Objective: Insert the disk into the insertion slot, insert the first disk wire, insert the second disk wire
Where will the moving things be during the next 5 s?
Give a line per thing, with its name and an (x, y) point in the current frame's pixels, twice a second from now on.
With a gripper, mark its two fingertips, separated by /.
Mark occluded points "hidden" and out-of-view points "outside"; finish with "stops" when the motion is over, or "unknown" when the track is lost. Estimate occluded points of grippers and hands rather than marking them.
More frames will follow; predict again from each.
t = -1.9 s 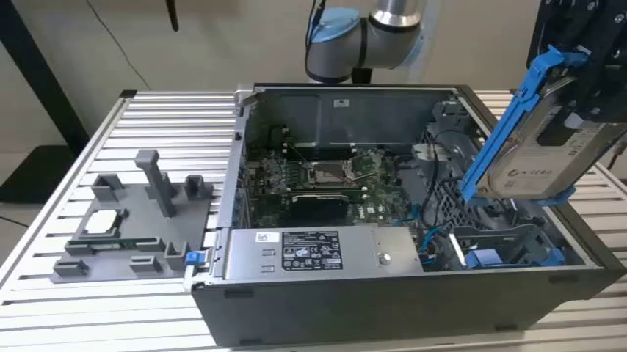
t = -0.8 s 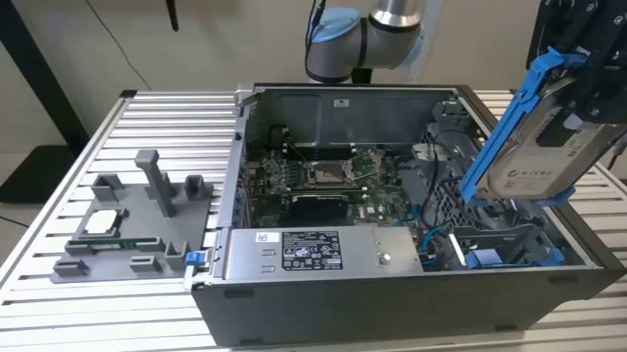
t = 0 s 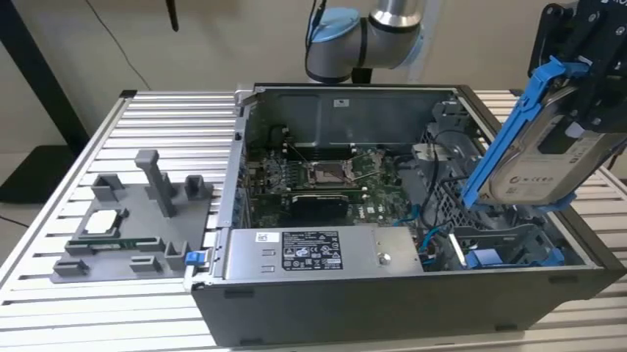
hard disk in blue caddy: (555, 143) (553, 151) (552, 159) (552, 164) (552, 164) (552, 165) (550, 167) (548, 171) (545, 176) (543, 183) (540, 189)
gripper: (540, 143)/(540, 143) (539, 152)/(539, 152) (538, 160)/(538, 160) (537, 163)/(537, 163) (537, 163)/(537, 163) (537, 163)/(537, 163) (536, 164)/(536, 164) (534, 168)/(534, 168) (531, 173)/(531, 173) (532, 179)/(532, 179) (530, 186)/(530, 186)

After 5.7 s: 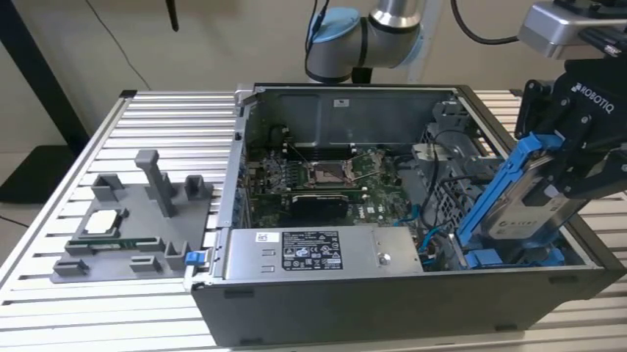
hard disk in blue caddy: (537, 198) (533, 204) (529, 209) (524, 215) (514, 226) (499, 243) (487, 257) stops
gripper: (526, 193)/(526, 193) (522, 198)/(522, 198) (518, 204)/(518, 204) (514, 209)/(514, 209) (510, 213)/(510, 213) (499, 172)/(543, 233) (504, 160)/(551, 220) (494, 155)/(537, 213) (487, 148)/(525, 206) (483, 149)/(518, 207) (476, 148)/(509, 205)

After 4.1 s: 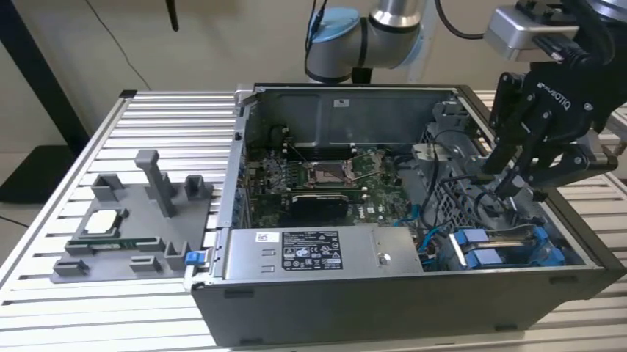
gripper: (486, 148)/(523, 206) (482, 149)/(517, 207) (475, 147)/(508, 204) (477, 147)/(508, 202) (478, 156)/(495, 190) (480, 171)/(480, 171) (480, 171)/(480, 171) (482, 173)/(482, 173) (486, 179)/(486, 179) (491, 185)/(491, 185) (495, 190)/(495, 190)

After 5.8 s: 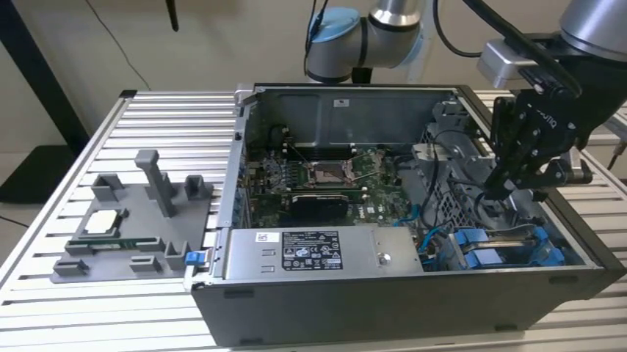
black disk power cable: (474, 186) (476, 187) (483, 188) (489, 189) (494, 191) stops
gripper: (495, 191)/(495, 191) (498, 194)/(498, 194) (508, 200)/(508, 200) (514, 208)/(514, 208) (521, 218)/(521, 218) (523, 222)/(523, 222) (522, 223)/(522, 223) stops

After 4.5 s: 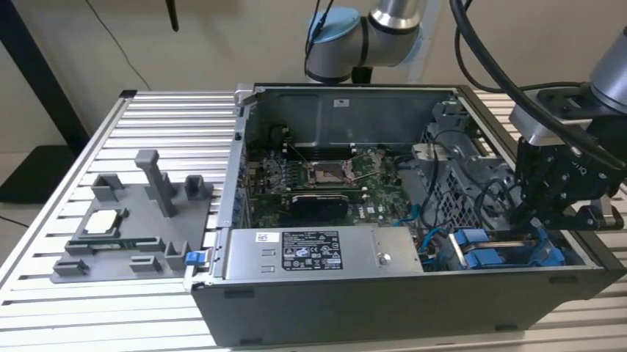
gripper: (519, 225)/(519, 225) (518, 226)/(518, 226) (516, 228)/(516, 228) (508, 186)/(548, 244) (517, 173)/(560, 232) (521, 166)/(566, 224) (530, 163)/(576, 220) (539, 160)/(585, 215) (538, 160)/(584, 215) (534, 161)/(578, 216) (531, 160)/(574, 215)

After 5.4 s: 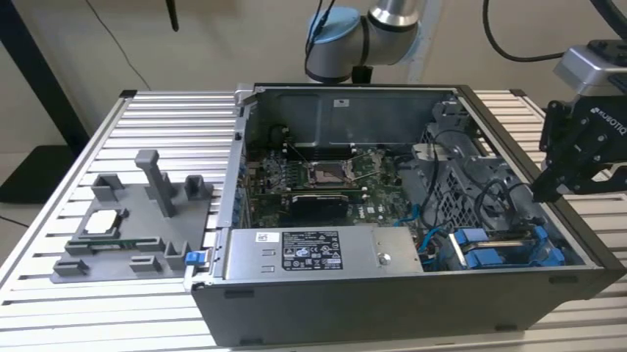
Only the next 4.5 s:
thin black disk data cable: (515, 190) (514, 188) (514, 186) (510, 184) (501, 183) (493, 186) (488, 190) (488, 195) (490, 198) (493, 201)
gripper: (534, 175)/(559, 208) (540, 193)/(540, 193) (541, 193)/(541, 193) (536, 188)/(536, 188) (523, 187)/(523, 187) (506, 189)/(506, 189) (499, 198)/(499, 198) (501, 208)/(501, 208) (503, 212)/(503, 212) (506, 216)/(506, 216)

